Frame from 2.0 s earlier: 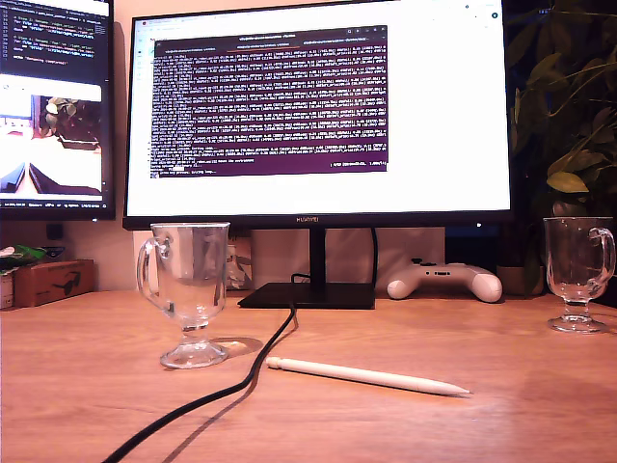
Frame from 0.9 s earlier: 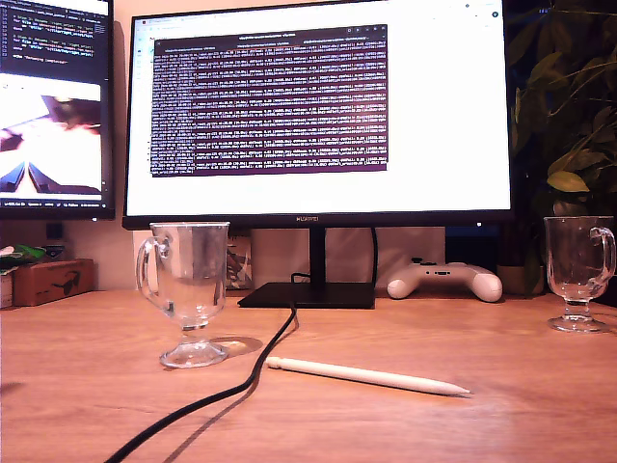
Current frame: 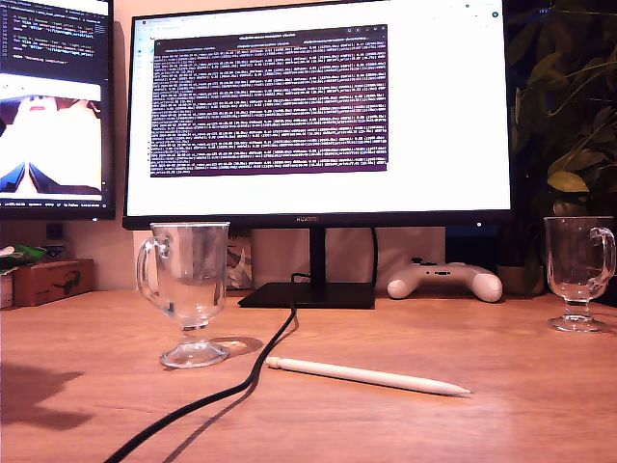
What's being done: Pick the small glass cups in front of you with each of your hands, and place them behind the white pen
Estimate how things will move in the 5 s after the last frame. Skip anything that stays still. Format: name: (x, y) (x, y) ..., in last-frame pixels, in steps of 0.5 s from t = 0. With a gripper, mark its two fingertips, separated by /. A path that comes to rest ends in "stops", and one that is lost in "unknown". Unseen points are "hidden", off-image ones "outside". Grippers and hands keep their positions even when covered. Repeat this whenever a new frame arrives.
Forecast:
clear glass cup with handle: (187, 292) (187, 292) (187, 292) (187, 292) (187, 292) (187, 292) (187, 292) (188, 289) (190, 285) (196, 280) (209, 264)
clear glass cup with handle: (578, 272) (578, 272) (578, 272) (578, 272) (577, 272) (576, 272) (571, 273) (563, 273) (554, 273) (539, 274) (498, 275)
left gripper: outside (4, 222)/(22, 216) (35, 212)/(61, 200) (59, 216)/(84, 205) (76, 229)/(91, 222) (97, 221)/(113, 214) (112, 227)/(138, 220) (127, 253)/(151, 245) (142, 282)/(160, 273) (161, 278)/(175, 272) (195, 248)/(206, 243)
right gripper: outside (598, 174)/(615, 177) (589, 230)/(609, 234) (586, 268)/(605, 270) (588, 274)/(605, 274) (589, 275)/(603, 275) (585, 276)/(597, 275) (576, 276)/(588, 274) (567, 275)/(578, 273) (554, 276)/(568, 274) (516, 278)/(535, 275)

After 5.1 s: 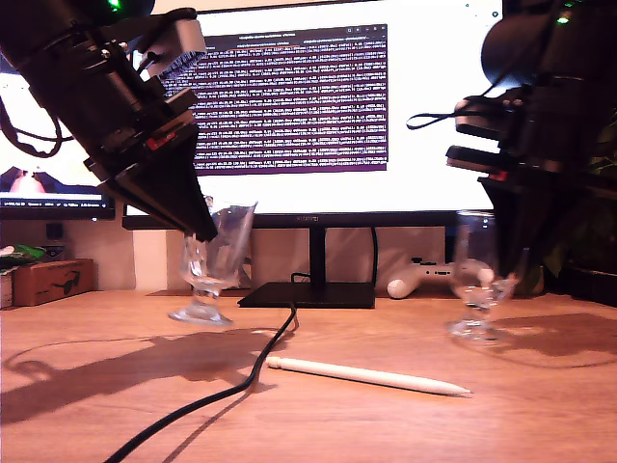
clear glass cup with handle: (212, 258) (190, 254) (191, 254) (192, 254) (192, 254) (192, 254) (192, 254) (194, 251) (205, 237) (246, 221) (256, 218)
clear glass cup with handle: (486, 275) (457, 280) (448, 283) (441, 283) (441, 282) (436, 283) (436, 287) (435, 291) stops
left gripper: (203, 241)/(215, 235) (208, 237)/(219, 231) (210, 237)/(220, 231) (211, 237)/(222, 231) (211, 237)/(222, 231) (211, 237)/(222, 231) (211, 237)/(222, 231) (213, 235)/(224, 228) (223, 224)/(233, 218) (261, 203)/(271, 196) (273, 197)/(282, 190)
right gripper: (504, 278)/(523, 275) (483, 288)/(504, 285) (475, 285)/(497, 281) (465, 270)/(484, 266) (464, 270)/(480, 265) (459, 270)/(476, 264) (459, 274)/(481, 267) (459, 278)/(486, 270) (455, 278)/(497, 267) (437, 253)/(483, 257) (469, 230)/(514, 240)

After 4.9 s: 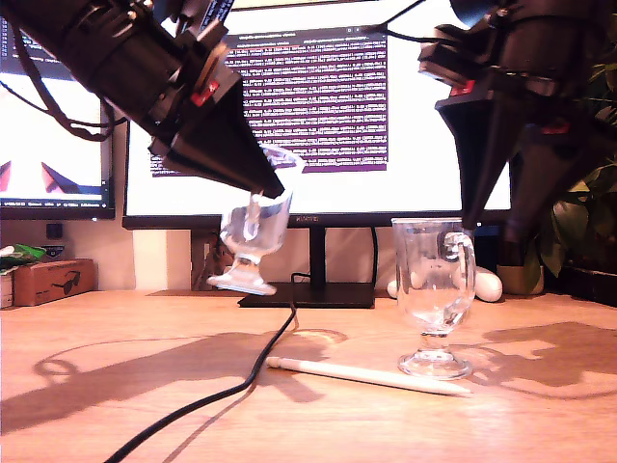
clear glass cup with handle: (256, 218) (290, 241) (328, 268) (347, 277) (352, 279) (349, 285) (344, 287) stops
left gripper: (273, 197)/(282, 190) (307, 222)/(316, 215) (346, 252)/(355, 243) (365, 263)/(373, 254) (370, 268)/(378, 259) (369, 280)/(376, 270) (357, 289)/(350, 280) (339, 292)/(316, 285) (302, 301)/(281, 293) (254, 317)/(237, 305) (183, 269)/(177, 257)
right gripper: (469, 230)/(514, 240) (496, 223)/(543, 234) (527, 216)/(577, 227) (539, 213)/(590, 224) (538, 213)/(590, 224) (537, 213)/(588, 224) (536, 213)/(587, 224) (535, 213)/(586, 224) (536, 213)/(586, 224) (537, 214)/(587, 224) (552, 205)/(598, 212)

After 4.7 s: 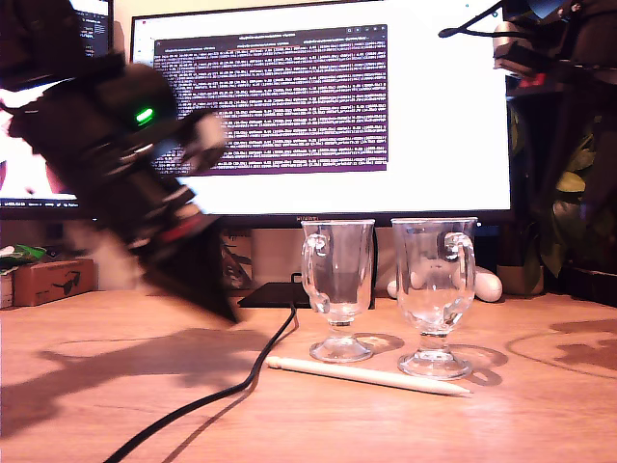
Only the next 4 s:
left gripper: (236, 323)/(222, 310) (153, 239)/(152, 227) (78, 205)/(98, 193) outside outside outside outside outside outside
right gripper: (537, 214)/(587, 224) (561, 199)/(605, 205) outside outside outside outside outside outside outside

